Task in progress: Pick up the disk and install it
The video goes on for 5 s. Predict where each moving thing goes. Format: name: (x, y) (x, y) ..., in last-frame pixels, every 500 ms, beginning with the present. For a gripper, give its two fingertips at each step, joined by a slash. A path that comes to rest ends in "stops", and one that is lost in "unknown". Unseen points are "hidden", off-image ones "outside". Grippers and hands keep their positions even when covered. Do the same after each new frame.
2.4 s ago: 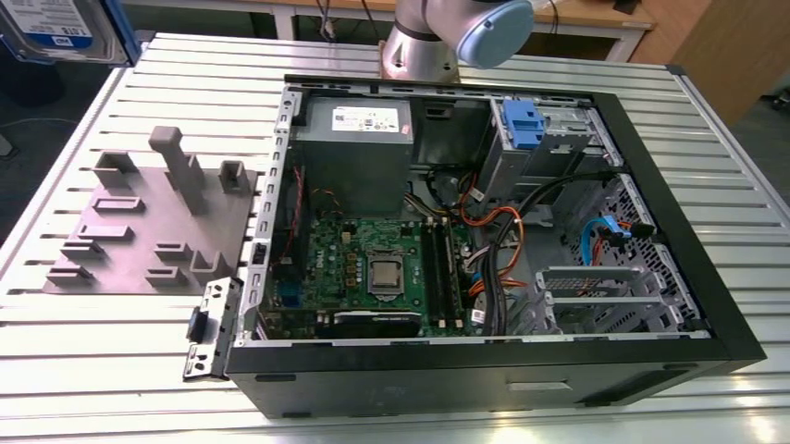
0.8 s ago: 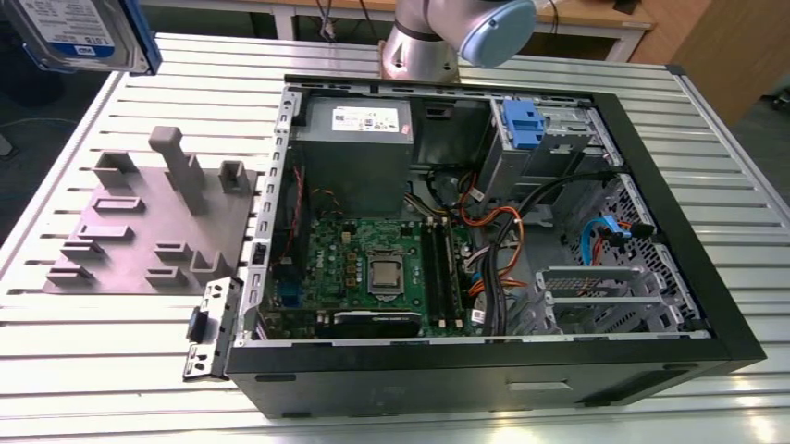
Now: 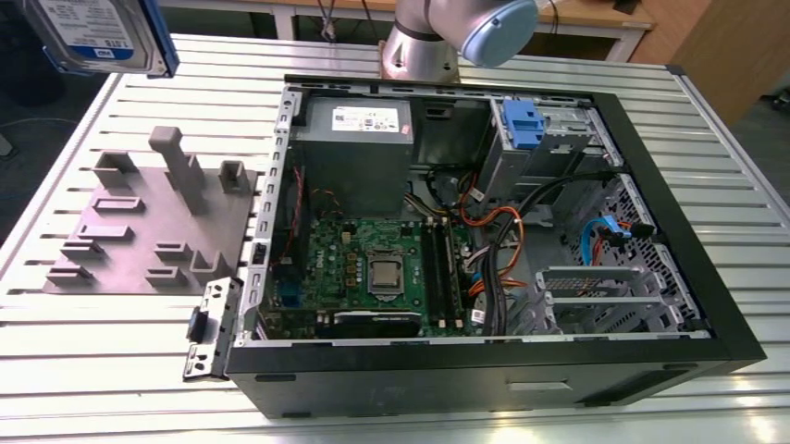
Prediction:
hard disk in blue caddy: (91, 10) (93, 10) (94, 10) (95, 10) (99, 11) (101, 11) (101, 12) (111, 14) (118, 16) (118, 18) (124, 20)

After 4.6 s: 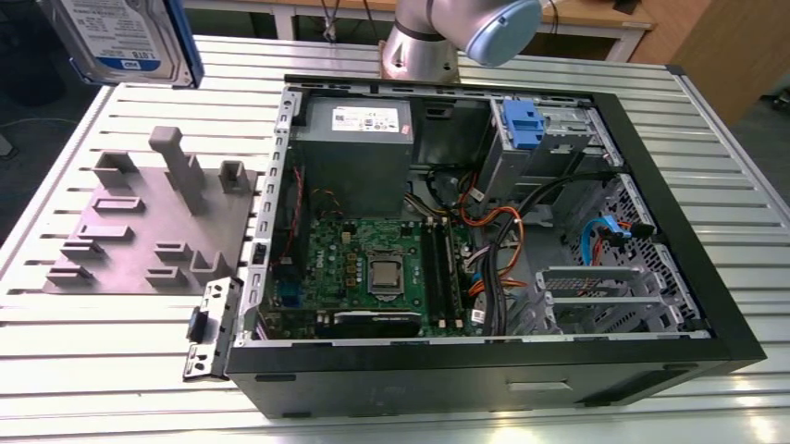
hard disk in blue caddy: (118, 19) (126, 20) (135, 21) (145, 22) (148, 22) (151, 23) (153, 24) (156, 25) (161, 26) (166, 28) (170, 29)

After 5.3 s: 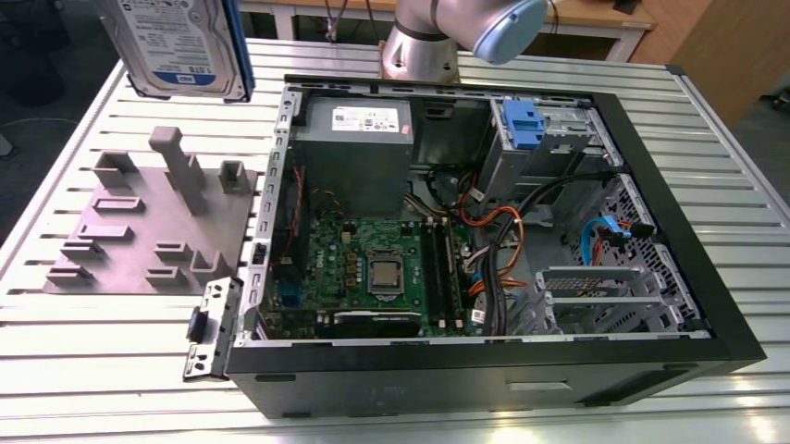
hard disk in blue caddy: (173, 30) (184, 30) (191, 31) (194, 31) (194, 31) (195, 32) (199, 32) (207, 32) (214, 32) stops

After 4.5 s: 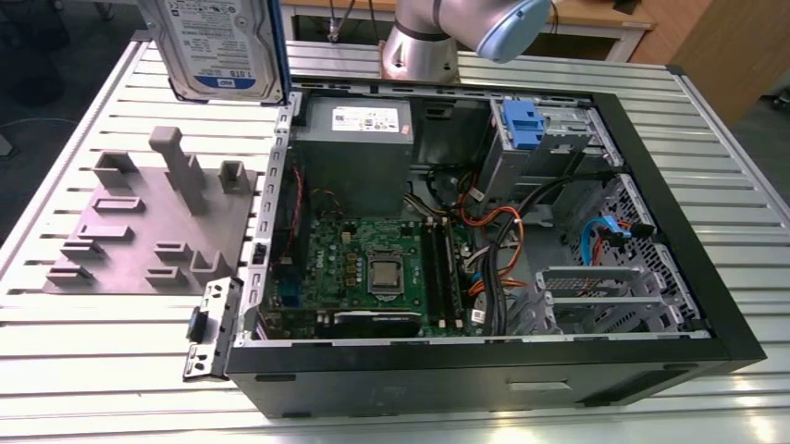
hard disk in blue caddy: (216, 32) (215, 34) (216, 35) (217, 36) (220, 36) (224, 37) (228, 37) (230, 37) (233, 37) stops

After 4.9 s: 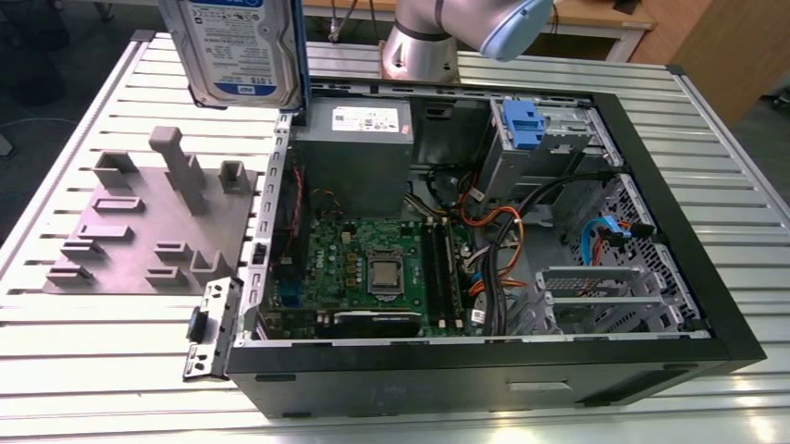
hard disk in blue caddy: (237, 37) (241, 37) (245, 37) (248, 38) (249, 39) (248, 42) (249, 46) (249, 51) (264, 53) (279, 54) (288, 56)
gripper: outside outside outside outside outside outside/(192, 1) outside/(189, 7) outside/(190, 12) outside/(203, 15) outside/(224, 17) (243, 1)/(235, 19)

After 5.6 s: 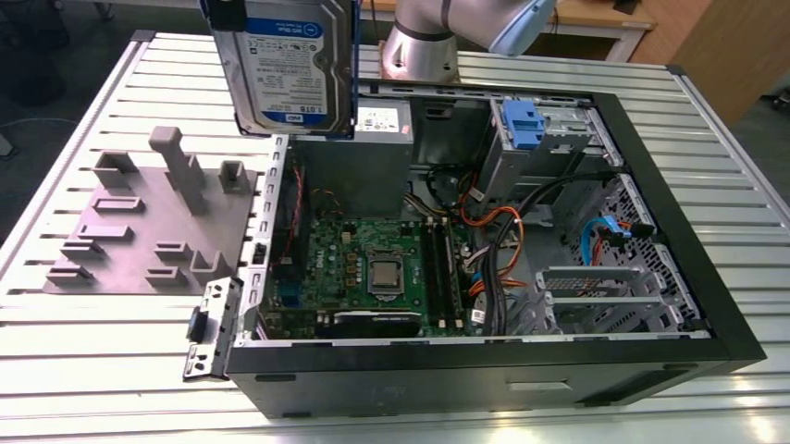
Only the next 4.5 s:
hard disk in blue caddy: (288, 60) (289, 60) (291, 60) (292, 60) (299, 60) (303, 62) stops
gripper: (243, 6)/(235, 25) (243, 6)/(235, 25) (243, 6)/(235, 25) (246, 7)/(238, 26) (254, 8)/(247, 27) (259, 8)/(252, 27) stops

